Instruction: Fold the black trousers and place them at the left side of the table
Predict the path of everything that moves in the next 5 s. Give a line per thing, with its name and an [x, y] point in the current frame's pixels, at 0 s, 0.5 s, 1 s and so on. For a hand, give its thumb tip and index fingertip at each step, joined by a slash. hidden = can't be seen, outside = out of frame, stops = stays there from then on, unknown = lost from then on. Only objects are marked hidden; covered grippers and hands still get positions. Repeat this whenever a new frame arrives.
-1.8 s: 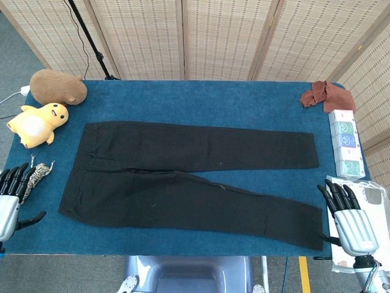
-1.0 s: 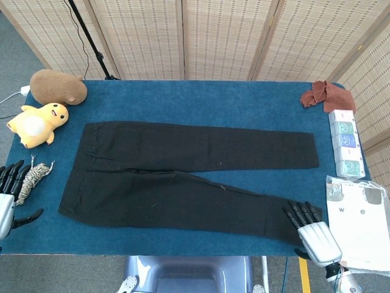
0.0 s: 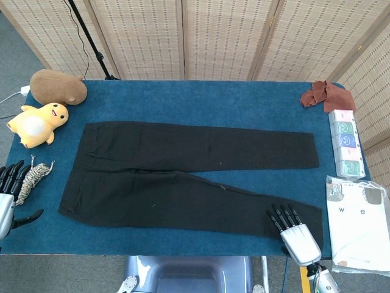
left robot hand: [43, 210]/[30, 165] [43, 210]/[30, 165] [42, 210]/[30, 165] [42, 210]/[29, 165] [47, 212]/[37, 167] [51, 214]/[50, 173] [59, 220]/[68, 185] [66, 221]/[79, 189] [69, 216]/[81, 190] [71, 209]/[79, 195] [71, 205]/[76, 197]
right robot hand: [282, 247]/[268, 212] [282, 243]/[271, 213] [283, 239]/[273, 214] [282, 235]/[275, 216] [282, 232]/[277, 218] [282, 230]/[278, 219] [283, 228]/[279, 218] stops

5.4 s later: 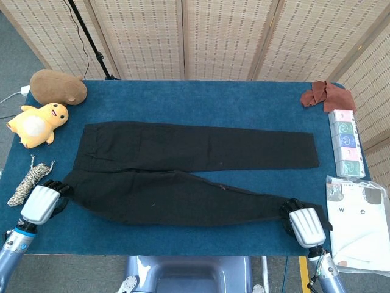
black trousers: [180, 175] [186, 164] [190, 157] [187, 151] [184, 150] stops
left robot hand: [68, 199]/[72, 191] [72, 172]/[76, 162] [85, 142]/[88, 133] [86, 130]/[88, 121] [86, 127]/[87, 118] [86, 126]/[87, 117] [84, 125]/[85, 116] [85, 125]/[85, 115] [87, 125]/[87, 115] [89, 136]/[83, 101] [94, 159]/[96, 121]
right robot hand: [284, 220]/[281, 209] [287, 186]/[286, 177] [288, 159]/[287, 150] [287, 144]/[289, 134] [286, 140]/[288, 130] [283, 137]/[284, 128] [277, 135]/[279, 124] [279, 138]/[282, 113] [291, 153]/[293, 118] [310, 178]/[313, 139] [312, 193]/[318, 153]

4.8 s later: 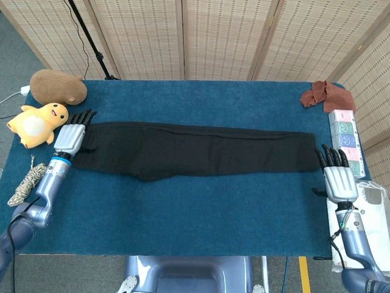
black trousers: [183, 151] [183, 151] [183, 151] [183, 151] [183, 151] [183, 151] [182, 151] [171, 154] [148, 157] [121, 162] [99, 162]
left robot hand: [96, 149]/[96, 112] [92, 173]/[95, 135] [90, 172]/[93, 136] [89, 169]/[94, 136] [85, 165]/[89, 134] [83, 160]/[87, 140] [79, 155]/[80, 145] [52, 151]/[55, 140] [18, 150]/[20, 138] outside outside
right robot hand: [312, 189]/[316, 150] [313, 198]/[321, 158] [314, 197]/[324, 156] [311, 197]/[321, 157] [311, 197]/[321, 157] [310, 199]/[319, 158] [308, 200]/[317, 159] [305, 201]/[313, 160] [306, 200]/[313, 159] stops

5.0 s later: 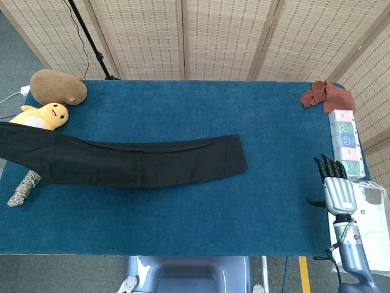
black trousers: [99, 162] [84, 156] [86, 157] [113, 156] [145, 160] [163, 162] [170, 159] [174, 161] stops
left robot hand: outside outside outside [45, 97]/[51, 83] [136, 103]/[144, 90] [191, 123]/[199, 112] [227, 141]/[236, 125] [217, 132]/[231, 116] [144, 165]/[170, 135] [115, 182]/[136, 153] [107, 189]/[129, 161]
right robot hand: [307, 198]/[314, 157] [307, 198]/[315, 157] [306, 198]/[315, 158] [308, 197]/[319, 156] [311, 195]/[324, 154] [314, 195]/[328, 153] [314, 195]/[328, 154] [311, 197]/[324, 156] [307, 199]/[317, 158] stops

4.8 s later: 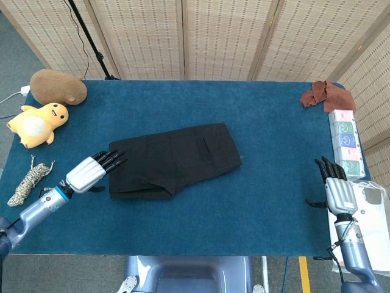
black trousers: [174, 161] [174, 161] [174, 161] [174, 160] [174, 160] [169, 161] [144, 171] [130, 177] [141, 172] [154, 169] [160, 170]
left robot hand: [105, 188]/[127, 160] [111, 191]/[132, 163] [114, 189]/[132, 167] [116, 185]/[128, 167] [119, 181]/[127, 168] [116, 180]/[123, 172] [88, 191]/[95, 183] [77, 195]/[84, 188] [106, 179]/[113, 171] [154, 171]/[161, 161] [181, 169]/[190, 158]

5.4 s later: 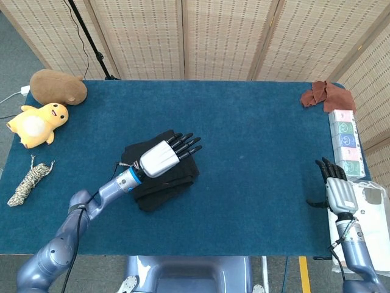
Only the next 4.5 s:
left robot hand: [187, 162]/[202, 147] [139, 173]/[157, 154] [121, 183]/[141, 162] [124, 185]/[143, 165] [128, 185]/[145, 168] [134, 184]/[149, 170] [134, 185]/[150, 170] [135, 184]/[150, 170] [138, 183]/[153, 170] [144, 180]/[152, 171]

